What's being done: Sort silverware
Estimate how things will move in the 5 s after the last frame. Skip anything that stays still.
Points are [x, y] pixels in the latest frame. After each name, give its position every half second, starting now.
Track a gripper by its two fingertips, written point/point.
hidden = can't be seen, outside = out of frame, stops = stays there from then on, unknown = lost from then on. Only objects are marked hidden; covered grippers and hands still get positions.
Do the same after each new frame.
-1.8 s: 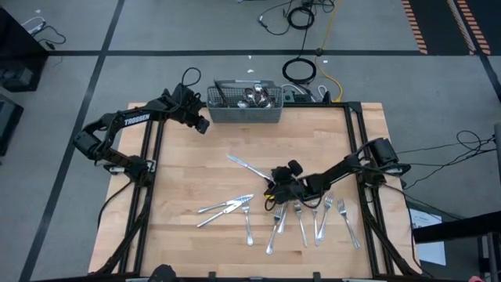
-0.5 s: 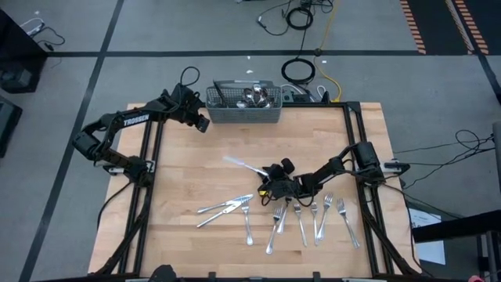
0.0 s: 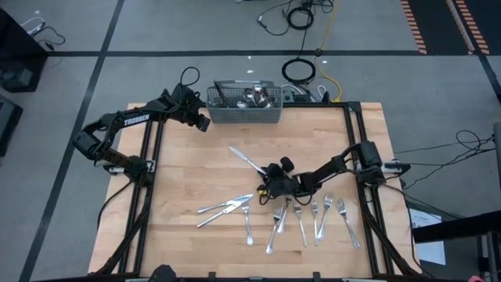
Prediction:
silver table knife: [250, 163] [251, 163] [248, 142] [233, 109] [218, 90] [217, 85] [219, 89] [221, 92] stops
robot's left gripper: [208, 122]/[209, 123] [209, 123]/[210, 123] [209, 123]/[210, 123] [209, 122]/[210, 123] [209, 122]/[210, 123] [208, 123]/[209, 124] [206, 126]/[207, 127] [200, 140]/[201, 141] [200, 169]/[201, 170] [200, 191]/[200, 191] [196, 202]/[196, 202]
robot's right gripper: [263, 176]/[265, 174] [262, 171]/[264, 169] [259, 153]/[261, 151] [248, 115]/[250, 113] [227, 102]/[228, 99] [230, 96]/[230, 96] [225, 100]/[225, 100] [233, 187]/[233, 186] [234, 202]/[233, 198] [243, 201]/[242, 197] [242, 201]/[241, 197]

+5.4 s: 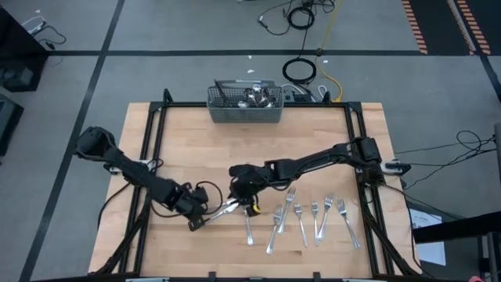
silver table knife: [228, 203] [235, 202] [244, 194] [246, 192] [247, 191] [247, 191] [246, 190] [245, 190] [245, 193] [254, 187] [254, 186]
robot's left gripper: [201, 210]/[201, 210] [214, 210]/[214, 210] [220, 203]/[220, 203] [222, 201]/[222, 201] [223, 200]/[223, 200] [223, 200]/[223, 200] [226, 198]/[226, 198] [229, 197]/[229, 197] [231, 202]/[231, 202] [232, 200]/[232, 200] [234, 198]/[234, 198]
robot's right gripper: [230, 203]/[228, 199] [232, 205]/[230, 197] [258, 180]/[257, 173] [263, 179]/[265, 175] [266, 177]/[270, 174] [268, 178]/[272, 175] [267, 179]/[272, 178] [265, 171]/[270, 172] [255, 169]/[255, 169] [269, 153]/[269, 153] [279, 173]/[283, 175]

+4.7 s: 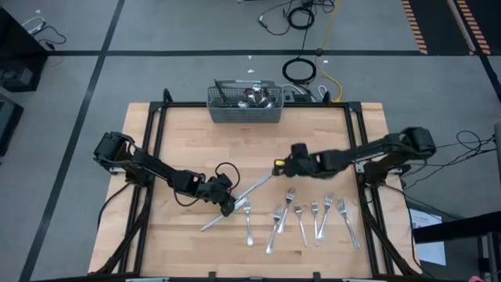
silver table knife: [254, 186] [254, 186] [254, 186] [252, 185] [250, 185] [249, 184] [247, 180] [250, 173] [257, 169] stops
robot's left gripper: [233, 199]/[233, 199] [235, 197]/[235, 197] [236, 195]/[236, 195] [236, 195]/[236, 195] [236, 194]/[236, 194] [237, 195]/[237, 195] [237, 184]/[238, 184] [244, 174]/[244, 175] [247, 163]/[249, 165] [247, 164]/[249, 168] [245, 174]/[245, 179]
robot's right gripper: [281, 163]/[282, 163] [279, 172]/[283, 176] [275, 168]/[280, 171] [275, 167]/[280, 169] [270, 167]/[274, 169] [269, 166]/[269, 166] [264, 163]/[264, 163] [264, 161]/[264, 161] [264, 156]/[264, 156] [281, 150]/[281, 150] [281, 156]/[285, 153]

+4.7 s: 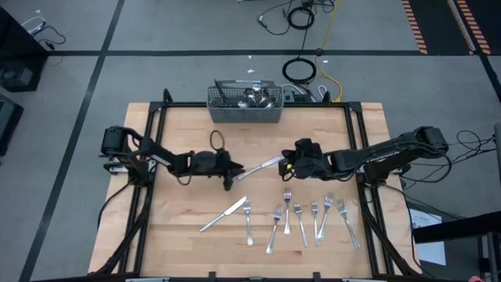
robot's left gripper: [244, 167]/[246, 171] [244, 175]/[244, 180] [244, 174]/[245, 178] [246, 165]/[248, 170] [250, 161]/[252, 168] [244, 163]/[248, 175] [245, 167]/[251, 178] [250, 180]/[252, 186] [252, 182]/[252, 182] [248, 176]/[250, 180] [239, 168]/[243, 176]
robot's right gripper: [282, 151]/[283, 151] [280, 157]/[286, 154] [280, 158]/[287, 155] [280, 161]/[286, 157] [292, 172]/[298, 169] stops

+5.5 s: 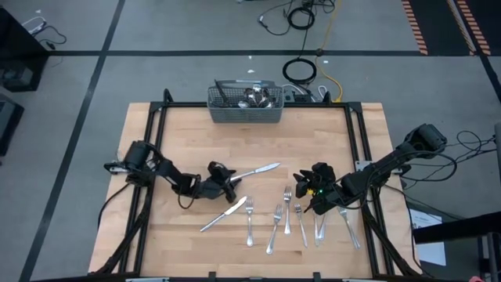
silver table knife: [254, 172] [253, 167] [252, 169] [252, 171] [251, 172] [251, 173] [252, 159] [253, 142] [256, 134] [257, 133] [257, 127]
robot's left gripper: [234, 173]/[240, 181] [236, 180]/[238, 183] [236, 179]/[238, 182] [237, 177]/[239, 181] [238, 176]/[240, 180] [239, 173]/[240, 177] [237, 163]/[239, 166] [239, 149]/[241, 152] [241, 145]/[243, 148] stops
robot's right gripper: [294, 173]/[299, 170] [294, 172]/[300, 169] [289, 172]/[293, 170] [279, 164]/[284, 160] [265, 162]/[266, 155] [254, 173]/[253, 165] [263, 153]/[265, 148] [280, 140]/[282, 139] [265, 136]/[268, 135] [252, 129]/[255, 127] [251, 125]/[251, 125]

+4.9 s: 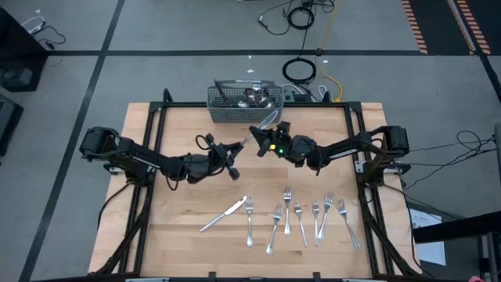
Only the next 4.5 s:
silver table knife: [258, 131] [251, 112] [240, 89] [241, 78] [236, 84] [228, 95] [222, 96] stops
robot's left gripper: [241, 143]/[243, 146] [235, 134]/[242, 141] [225, 139]/[232, 145] [212, 129]/[218, 136] [210, 128]/[216, 135] [208, 126]/[214, 133] [216, 171]/[217, 179] [201, 217]/[197, 227] [198, 236]/[197, 240] [213, 212]/[214, 215]
robot's right gripper: [250, 126]/[251, 126] [247, 106]/[247, 106] [234, 87]/[234, 87] [239, 77]/[239, 77] [226, 87]/[226, 87] [228, 98]/[230, 95] [242, 86]/[245, 77] [270, 148]/[270, 138] [268, 173]/[268, 165] [258, 180]/[259, 172]

